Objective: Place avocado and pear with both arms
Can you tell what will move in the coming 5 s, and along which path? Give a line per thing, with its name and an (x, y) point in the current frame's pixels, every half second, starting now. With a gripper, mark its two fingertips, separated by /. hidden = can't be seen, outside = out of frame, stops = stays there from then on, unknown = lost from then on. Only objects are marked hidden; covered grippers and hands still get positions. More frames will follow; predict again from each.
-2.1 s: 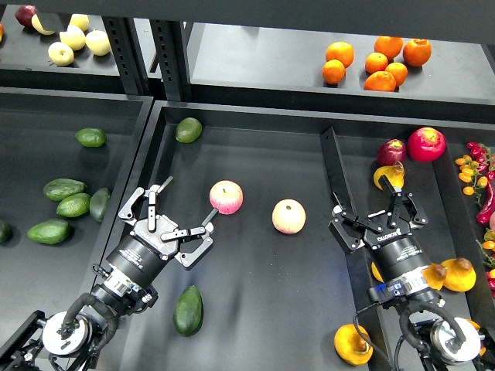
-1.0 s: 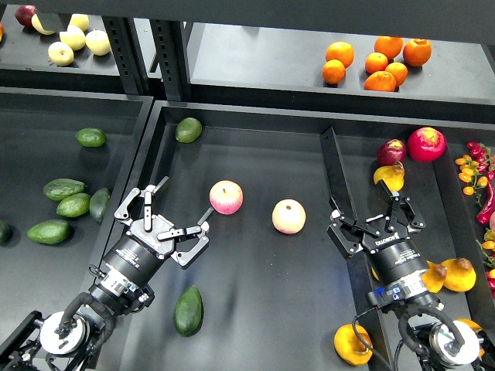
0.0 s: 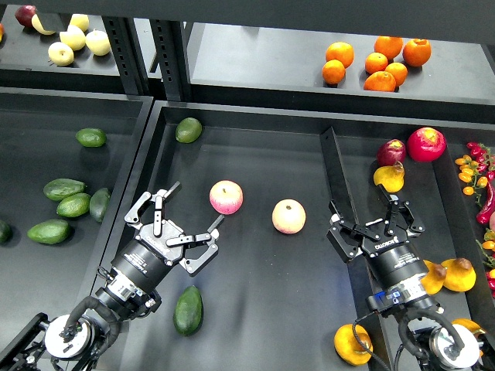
robot's left gripper: (190, 191)/(228, 222) (215, 190)/(248, 230) (233, 184)/(233, 236) (247, 211)/(218, 249) (231, 266)/(189, 279) (215, 283)/(172, 282) (209, 285)/(167, 279) (201, 292)/(160, 287) (193, 292)/(153, 288) (188, 292)/(147, 289) (191, 290)/(151, 287)
robot's right gripper: (377, 195)/(335, 208) (384, 195)/(342, 206) (398, 187)/(355, 196) (399, 165)/(356, 174) (396, 149)/(353, 160) (395, 146)/(351, 157) (394, 148)/(351, 159) (395, 150)/(351, 161) (393, 153)/(350, 164) stops

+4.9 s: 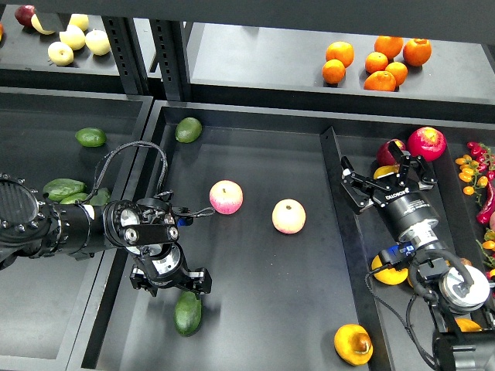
dark green avocado: (188, 311) (188, 311) (192, 309) (197, 307) (167, 271) (127, 227) (101, 210) (74, 223) (55, 242) (51, 250) (51, 254)
robot's left gripper: (191, 290)/(150, 288) (199, 295)/(159, 294) (193, 309)/(158, 310) (190, 308)/(189, 308) (216, 264)/(214, 265) (151, 218)/(148, 219) (88, 210)/(85, 212) (68, 222)/(64, 224) (50, 240)/(43, 244) (51, 247)/(37, 256) (54, 250)/(35, 262)
robot's right gripper: (391, 154)/(348, 166) (391, 154)/(348, 165) (390, 160)/(348, 171) (389, 160)/(347, 172) (390, 161)/(347, 172) (389, 161)/(347, 173) stops

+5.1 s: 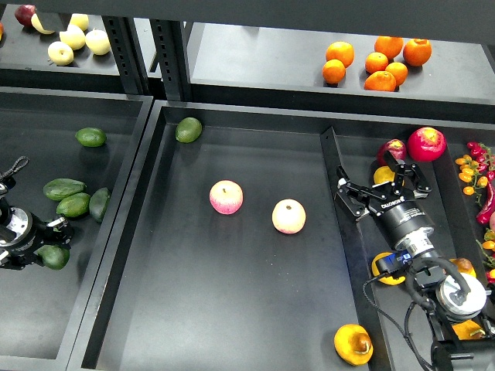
dark green avocado: (51, 255) (56, 258) (58, 260) (66, 269) (72, 276) stops
robot's left gripper: (55, 251)/(36, 263) (59, 252)/(38, 265) (64, 253)/(40, 268) (66, 253)/(39, 270) (68, 248)/(34, 269) (54, 184)/(27, 218) (42, 120)/(45, 165) (109, 116)/(129, 156) (167, 133)/(198, 163) (167, 154)/(200, 177) (154, 162)/(188, 183)
robot's right gripper: (386, 163)/(344, 175) (386, 164)/(344, 175) (385, 163)/(343, 175) (385, 164)/(343, 175) (385, 164)/(343, 175) (374, 168)/(333, 181) (371, 167)/(330, 181) (370, 164)/(330, 178) (380, 156)/(348, 190) (354, 173)/(343, 217) (318, 218)/(332, 262)

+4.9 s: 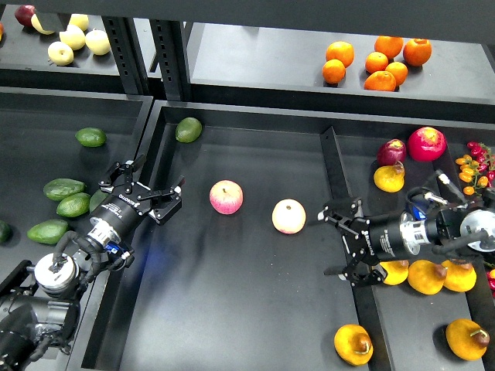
yellow pear: (353, 344) (353, 344) (353, 344) (353, 344) (353, 344) (353, 344) (353, 345) (349, 342) (388, 292) (421, 304) (421, 333)
robot's left gripper: (156, 161)/(190, 182) (152, 171)/(187, 192) (155, 174)/(189, 195) (158, 173)/(192, 195) (160, 174)/(194, 196) (161, 173)/(194, 196) (160, 169)/(194, 192) (160, 168)/(194, 191) (163, 169)/(197, 193) stops
robot's right gripper: (324, 210)/(332, 255) (318, 242)/(346, 277) (339, 274)/(377, 294) (339, 302)/(380, 315) (341, 311)/(381, 321) (342, 319)/(377, 327) (350, 335)/(362, 338) (347, 331)/(355, 334) (370, 269)/(377, 274) (434, 303)/(441, 310) (431, 326)/(439, 333)

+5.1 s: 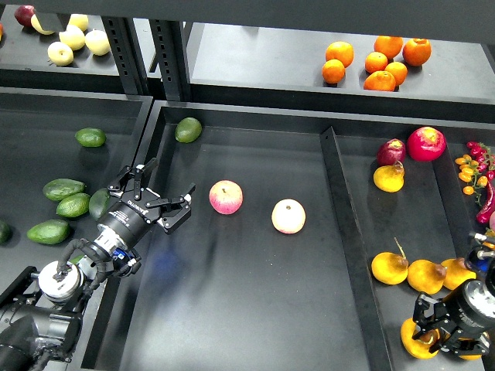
robot's left gripper: (165, 166)/(199, 190) (166, 169)/(200, 192) (168, 170)/(201, 194) (172, 172)/(205, 196) (172, 169)/(205, 194) (165, 169)/(199, 193) (167, 163)/(201, 188) (164, 159)/(199, 183) (166, 165)/(200, 189) (162, 182)/(197, 206) (164, 182)/(200, 207)
robot's right gripper: (427, 326)/(435, 333) (415, 330)/(426, 340) (408, 314)/(439, 342) (417, 310)/(455, 343) (425, 277)/(453, 319) (403, 217)/(404, 264) (355, 191)/(333, 232) (340, 170)/(306, 199) (351, 192)/(314, 210) (341, 198)/(305, 218) (328, 192)/(291, 214)

